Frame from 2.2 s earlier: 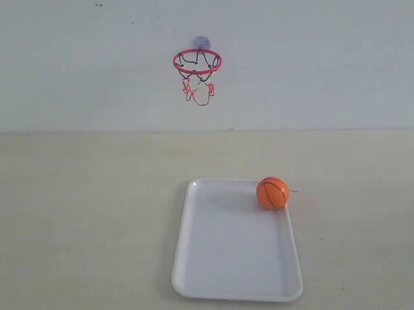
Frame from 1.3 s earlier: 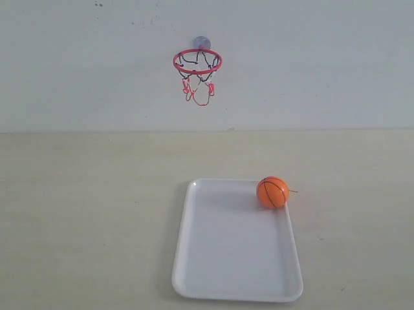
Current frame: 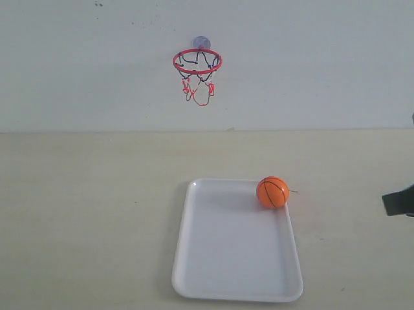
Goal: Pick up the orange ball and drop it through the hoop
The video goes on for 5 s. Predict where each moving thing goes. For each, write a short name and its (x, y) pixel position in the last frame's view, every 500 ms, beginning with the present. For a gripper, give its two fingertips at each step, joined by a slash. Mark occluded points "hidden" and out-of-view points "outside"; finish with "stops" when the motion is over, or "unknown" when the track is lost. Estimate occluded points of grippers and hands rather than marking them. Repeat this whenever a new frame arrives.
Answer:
small orange basketball: (273, 192) (273, 192) (273, 192) (273, 192) (272, 192) (271, 193) (272, 193) (272, 181) (267, 159) (256, 127) (245, 92)
robot's right gripper: outside (388, 172)/(388, 172) (297, 159)/(297, 159) (274, 187)/(308, 183) (262, 184)/(302, 183) (248, 187)/(286, 186) (249, 187)/(287, 185) (258, 192)/(285, 191) (250, 137)/(277, 135) (243, 126)/(269, 123) (231, 81)/(256, 77)

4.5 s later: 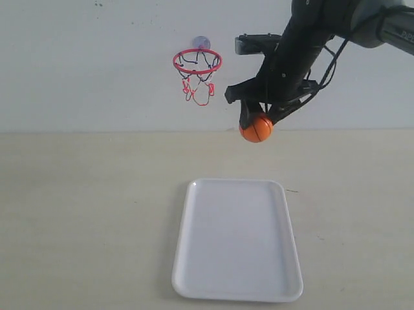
small orange basketball: (256, 127) (245, 92) (235, 57) (225, 29) (217, 29) (210, 29) (203, 33) (199, 63) (198, 119) (196, 131) (195, 132)
robot's right gripper: (243, 126)/(269, 123) (231, 81)/(256, 77) (230, 20)/(256, 20) (215, 40)/(240, 33) (195, 51)/(216, 46) (202, 35)/(223, 30) (197, 40)/(218, 37) (190, 41)/(211, 38) (190, 36)/(222, 37) (199, 33)/(224, 35) (229, 35)/(229, 35)

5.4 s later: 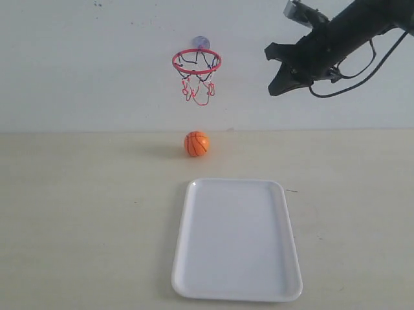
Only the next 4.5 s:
robot's right gripper: (270, 93)/(270, 93) (347, 238)/(347, 238) (351, 251)/(351, 251) outside outside outside outside stops

